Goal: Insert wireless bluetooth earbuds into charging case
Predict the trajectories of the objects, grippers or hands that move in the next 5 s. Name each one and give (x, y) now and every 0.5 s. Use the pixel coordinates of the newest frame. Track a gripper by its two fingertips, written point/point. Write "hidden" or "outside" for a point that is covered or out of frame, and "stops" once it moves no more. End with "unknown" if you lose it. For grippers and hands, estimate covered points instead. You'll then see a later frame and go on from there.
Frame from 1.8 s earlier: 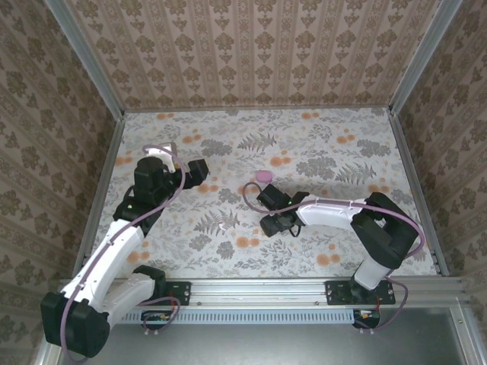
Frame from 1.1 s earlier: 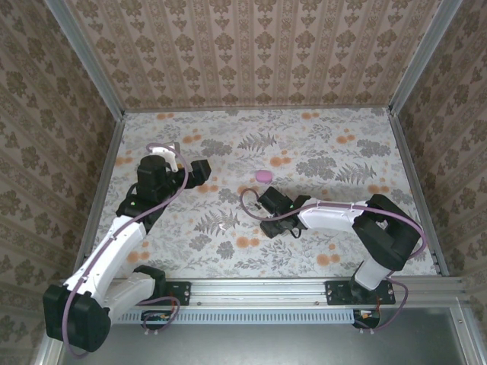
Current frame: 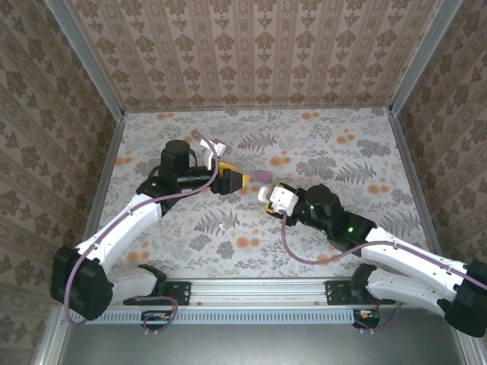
white charging case: (265, 195) (263, 189) (262, 185) (261, 183) (261, 182) (262, 182) (257, 177) (248, 167) (244, 161) stops
robot's left gripper: (238, 169)/(248, 175) (253, 179)/(260, 186) (259, 184)/(265, 189) (261, 185)/(265, 188) (262, 183)/(266, 186) (263, 183)/(266, 186) (261, 178)/(263, 180) (245, 164)/(248, 169) (242, 158)/(246, 164) stops
robot's right gripper: (266, 201)/(271, 189) (264, 197)/(270, 185) (262, 191)/(269, 179) (261, 190)/(267, 178) (261, 189)/(268, 177) (262, 188)/(269, 176) (263, 189)/(275, 170) (279, 155)/(290, 152) (253, 152)/(258, 161) (250, 155)/(255, 161) (249, 154)/(254, 160)

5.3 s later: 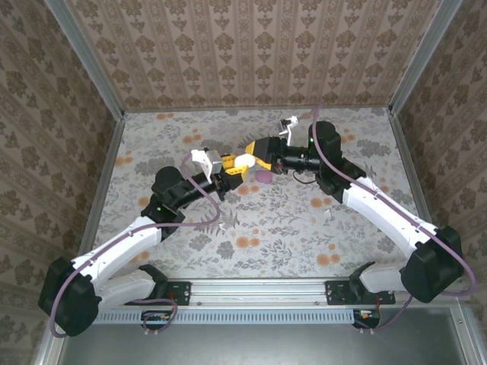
white charging case: (244, 161) (247, 205) (259, 196) (265, 191) (264, 192) hidden (260, 195) hidden hidden hidden hidden
robot's left gripper: (243, 159)/(247, 165) (239, 155)/(243, 160) (229, 160)/(235, 164) (220, 163)/(228, 167) (215, 163)/(223, 166) (216, 163)/(224, 167) (213, 162)/(222, 166) (209, 163)/(219, 166) stops
robot's right gripper: (246, 149)/(252, 155) (244, 150)/(250, 159) (269, 178)/(282, 183) (262, 185)/(278, 184) (258, 186)/(272, 183) (254, 201)/(267, 197) (272, 178)/(290, 176) (252, 197)/(271, 193) (254, 201)/(268, 196) stops

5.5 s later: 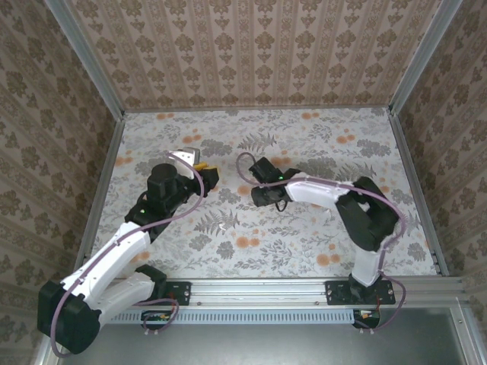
white charging case: hidden (259, 171) (258, 172) (258, 172) (257, 172) (249, 169) (242, 164) (240, 159) stops
robot's left gripper: (205, 164)/(216, 166) (236, 162)/(245, 166) (255, 170)/(261, 174) (258, 173)/(262, 175) (260, 173)/(262, 174) (247, 170)/(250, 174) (243, 160)/(246, 165) (241, 156)/(244, 161) stops
robot's right gripper: (257, 196)/(267, 192) (259, 177)/(267, 167) (257, 180)/(264, 168) (257, 179)/(264, 166) (257, 178)/(264, 166) (261, 176)/(276, 158) (251, 169)/(261, 162) (246, 159)/(253, 158) (252, 145)/(258, 148) (333, 170)/(344, 180) (327, 197)/(340, 205)

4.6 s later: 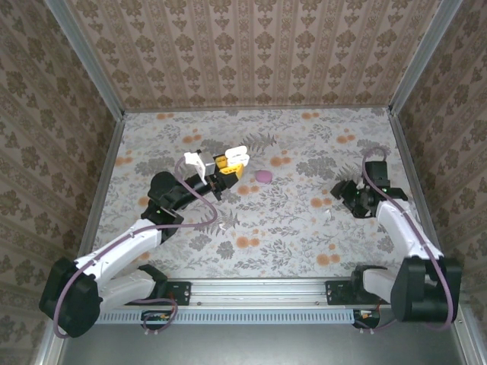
robot's left gripper: (238, 157)/(241, 162) (239, 158)/(242, 163) (240, 160)/(243, 165) (240, 161)/(243, 165) (240, 161)/(243, 165) (240, 160)/(243, 165) (240, 162)/(244, 166) (240, 163)/(244, 167) (241, 163)/(244, 167) (244, 164)/(247, 168) (246, 164)/(249, 168)
robot's right gripper: (334, 191)/(345, 201) (324, 199)/(338, 208) (316, 205)/(330, 212) (319, 203)/(334, 208) (319, 206)/(331, 208) (320, 208)/(330, 210) (321, 210)/(330, 212) (323, 210)/(330, 211) (311, 192)/(318, 192) (278, 160)/(285, 158) (252, 153)/(260, 148)

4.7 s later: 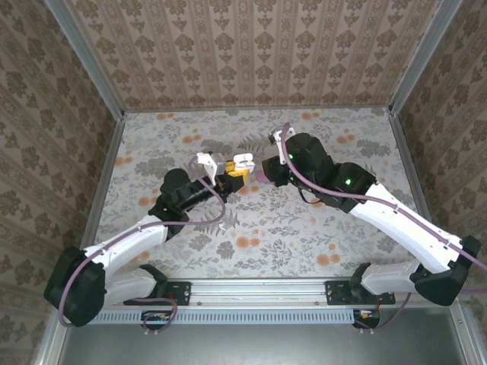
white charging case: (243, 163) (245, 163) (244, 162) (244, 161) (244, 161) (244, 160) (244, 160) (244, 160) (229, 158) (205, 159) (198, 160)
white earbud: hidden hidden hidden hidden hidden hidden hidden (250, 160) (235, 159) (212, 158) (205, 158)
robot's left gripper: (245, 164)/(248, 168) (247, 164)/(250, 168) (247, 163)/(250, 167) (247, 162)/(250, 167) (246, 161)/(249, 165) (246, 161)/(249, 165) (246, 161)/(249, 165) (246, 161)/(249, 165) (233, 157)/(236, 162) (205, 159)/(210, 164) (195, 159)/(200, 165)
robot's right gripper: (265, 159)/(273, 156) (250, 151)/(258, 146) (248, 153)/(256, 148) (248, 152)/(255, 148) (245, 155)/(253, 151) (243, 157)/(256, 151) (242, 160)/(257, 154) (253, 152)/(265, 150) (277, 155)/(288, 158) (237, 200)/(250, 198) (223, 221)/(235, 217)

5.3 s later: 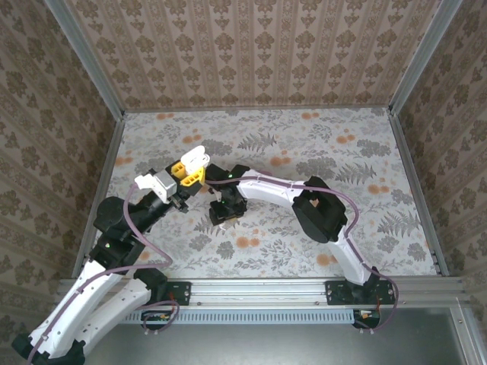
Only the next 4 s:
white charging case: (196, 160) (197, 160) (203, 158) (209, 156) (230, 153) stops
white earbud: (203, 157) (205, 157) (210, 156) (216, 155) (236, 154) stops
white earbud: (222, 227) (222, 227) (235, 225) (250, 223) (289, 222) stops
robot's left gripper: (196, 160)/(201, 165) (197, 160)/(202, 165) (200, 159)/(205, 164) (209, 156)/(214, 161) (230, 154)/(234, 159) stops
robot's right gripper: (216, 222)/(227, 218) (216, 226)/(226, 221) (219, 225)/(226, 221) (248, 219)/(254, 217) (284, 218)/(291, 219) (283, 218)/(292, 219) (278, 214)/(291, 214) (282, 219)/(293, 218) (283, 219)/(292, 218)

